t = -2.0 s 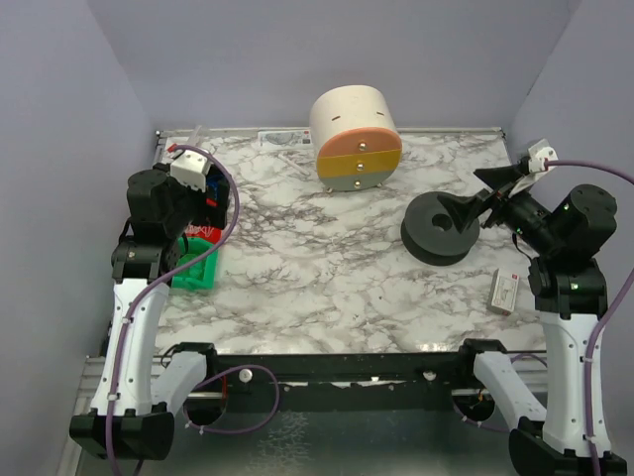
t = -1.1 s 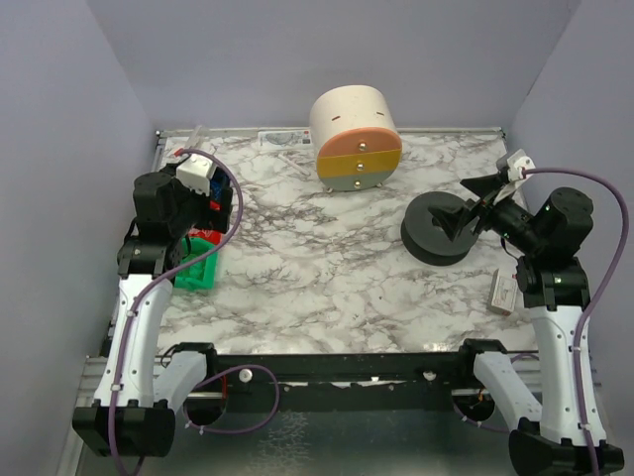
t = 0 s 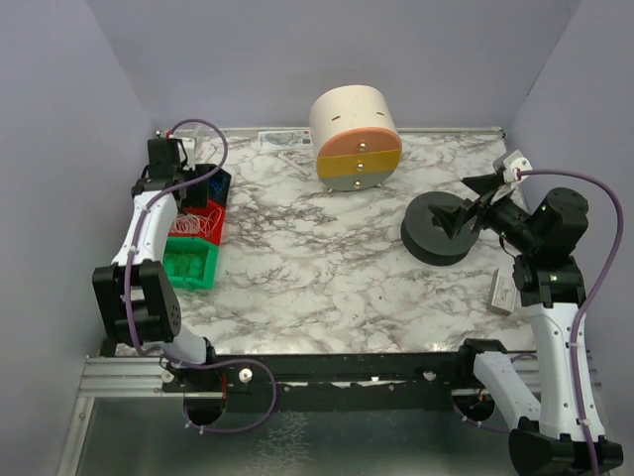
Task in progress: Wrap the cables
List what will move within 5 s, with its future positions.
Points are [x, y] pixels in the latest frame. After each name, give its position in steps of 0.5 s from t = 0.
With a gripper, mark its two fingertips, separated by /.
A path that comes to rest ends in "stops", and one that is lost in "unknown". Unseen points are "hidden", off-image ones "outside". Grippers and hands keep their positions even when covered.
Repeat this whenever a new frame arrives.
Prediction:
thin white cable: [194, 222] [194, 222] [194, 222] [194, 222] [194, 222] [195, 221] [199, 213] [202, 199] [265, 205] [315, 238] [317, 241]
robot's left gripper: [172, 200]/[201, 201] [185, 212]/[205, 212] [191, 224]/[209, 223] [182, 209]/[205, 208] [188, 231]/[211, 230] [203, 232]/[207, 232] [189, 191]/[189, 191] [205, 182]/[205, 182] [281, 194]/[281, 194] [285, 207]/[311, 225] [225, 192]/[256, 202]
robot's right gripper: [431, 203]/[461, 179] [430, 202]/[460, 179] [429, 202]/[459, 179] [429, 202]/[458, 179] [428, 202]/[458, 179] [428, 202]/[458, 179] [428, 202]/[458, 179] [428, 202]/[458, 179] [409, 233]/[425, 200] [363, 255]/[371, 222] [333, 247]/[344, 218]

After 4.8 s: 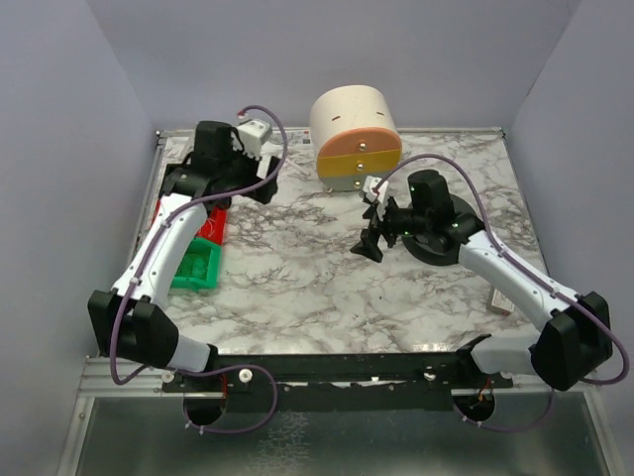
thin white cable: [317, 241] [317, 241] [317, 241] [317, 241] [319, 238] [327, 232] [334, 229] [338, 228] [336, 222] [328, 208] [318, 186]
robot's left gripper: [248, 175]/[278, 190] [221, 203]/[252, 211] [219, 200]/[250, 208] [219, 201]/[249, 207] [223, 201]/[254, 208] [264, 217]/[291, 231] [301, 215]/[323, 232] [305, 232]/[326, 248] [311, 227]/[334, 243] [310, 234]/[312, 235] [278, 181]/[278, 181]
robot's right gripper: [351, 249]/[361, 218] [327, 266]/[335, 238] [335, 259]/[346, 240] [340, 250]/[340, 250] [366, 196]/[366, 196] [405, 171]/[405, 171] [414, 177]/[414, 177] [421, 180]/[421, 180] [420, 188]/[420, 188] [426, 185]/[426, 185] [465, 148]/[465, 148]

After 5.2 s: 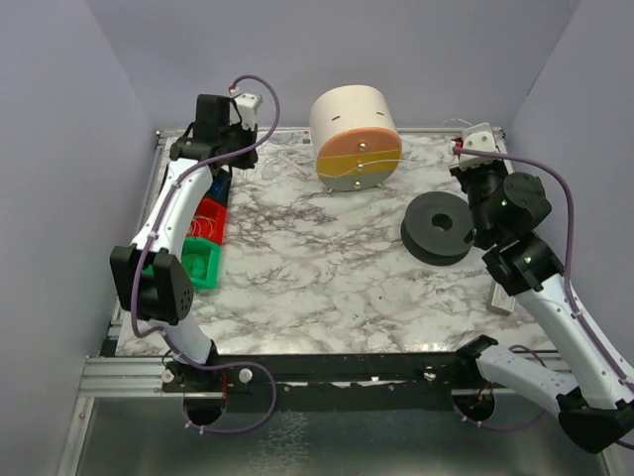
thin white cable: [309, 166] [279, 171] [196, 182] [222, 155] [270, 159] [279, 157] [275, 159] [277, 174] [290, 185] [304, 227] [302, 235]
robot's left gripper: [258, 159]/[258, 159] [207, 150]/[207, 150] [200, 146]/[200, 146] [254, 117]/[254, 117] [275, 97]/[275, 97] [287, 106]/[287, 106] [272, 90]/[272, 90] [276, 120]/[276, 120] [296, 129]/[296, 129] [274, 119]/[300, 117] [249, 142]/[281, 149]
robot's right gripper: [483, 143]/[483, 143] [534, 142]/[534, 142] [564, 144]/[564, 144] [414, 194]/[438, 166] [353, 203]/[365, 169] [322, 215]/[326, 186] [305, 220]/[309, 194] [298, 183]/[308, 159] [296, 168]/[309, 148] [322, 147]/[322, 147] [347, 201]/[356, 181]

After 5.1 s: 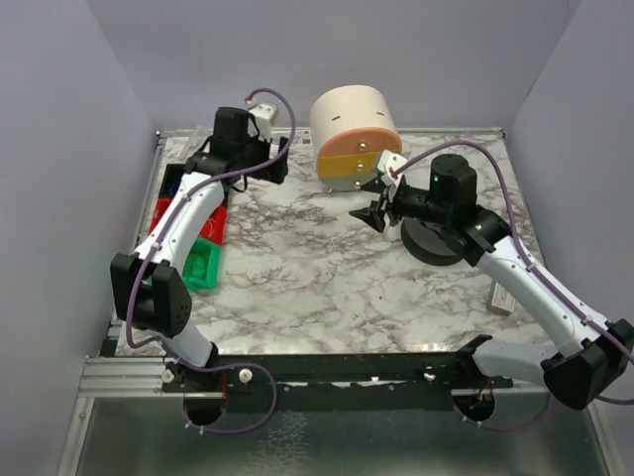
thin white cable: [301, 236] [301, 236] [301, 236] [301, 236] [303, 230] [308, 196] [319, 114] [324, 129] [319, 136] [320, 142] [317, 145]
robot's left gripper: [256, 161]/[287, 170] [273, 200]/[291, 220] [288, 219]/[296, 238] [285, 231]/[289, 240] [288, 234]/[289, 235] [299, 187]/[299, 187] [292, 109]/[292, 109] [301, 117]/[301, 117] [306, 127]/[306, 127] [306, 126]/[306, 126] [292, 121]/[292, 121]
robot's right gripper: [351, 211]/[360, 188] [377, 212]/[388, 187] [391, 211]/[405, 183] [391, 212]/[405, 184] [391, 213]/[405, 184] [391, 215]/[405, 186] [369, 215]/[377, 180] [336, 172]/[344, 148] [308, 172]/[324, 146] [330, 166]/[331, 164] [368, 150]/[368, 150]

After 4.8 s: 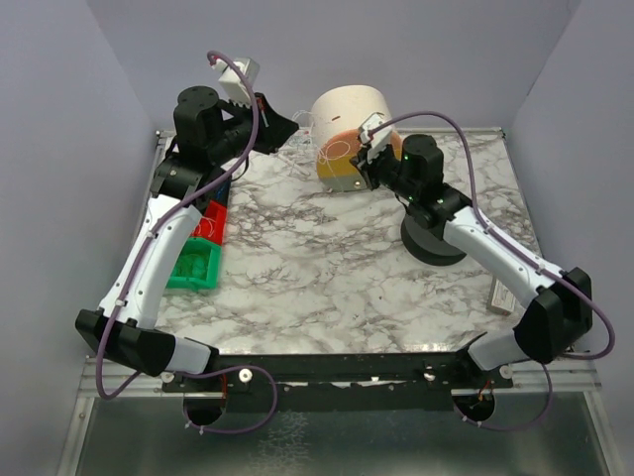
thin white cable: [319, 145] [315, 145] [310, 142] [308, 141] [319, 143] [372, 148] [418, 160] [453, 184] [444, 179] [441, 190] [424, 188]
robot's left gripper: [297, 124]/[297, 124] [293, 122]/[293, 122] [296, 128]/[296, 128] [294, 125]/[294, 125] [277, 127]/[277, 127] [258, 143]/[258, 143] [230, 148]/[235, 148] [209, 155]/[213, 155] [262, 153]/[294, 165] [325, 192]/[345, 211] [347, 244]/[358, 266]
robot's right gripper: [352, 158]/[352, 158] [340, 176]/[356, 152] [310, 184]/[330, 151] [328, 160]/[346, 146] [373, 139]/[373, 139] [450, 112]/[450, 112] [495, 112]/[495, 112] [524, 112]/[524, 112] [464, 98]/[464, 98] [439, 111]/[439, 111] [435, 108]/[435, 108]

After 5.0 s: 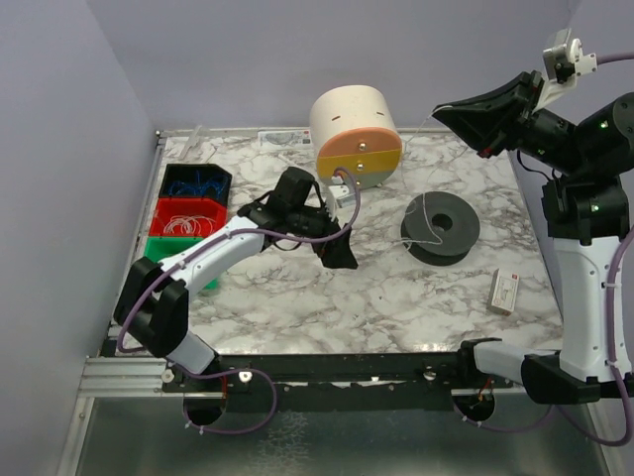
thin white cable: [424, 188] [422, 194] [424, 197] [425, 195] [425, 195] [425, 193] [424, 189] [424, 172] [412, 151] [346, 166] [292, 164]
robot's left gripper: [348, 244]/[358, 266] [363, 229]/[378, 248] [374, 261]/[380, 272] [379, 264]/[386, 279] [364, 234]/[377, 251] [374, 245]/[385, 264] [380, 249]/[387, 258] [342, 224]/[342, 224] [242, 189]/[242, 189] [176, 160]/[176, 160] [88, 126]/[88, 126]
robot's right gripper: [435, 108]/[435, 108] [440, 102]/[440, 102] [443, 99]/[443, 99] [443, 96]/[443, 96] [443, 96]/[443, 96] [443, 95]/[443, 95] [443, 94]/[443, 94] [512, 55]/[512, 55] [544, 101]/[544, 101] [519, 162]/[519, 162] [510, 219]/[510, 219]

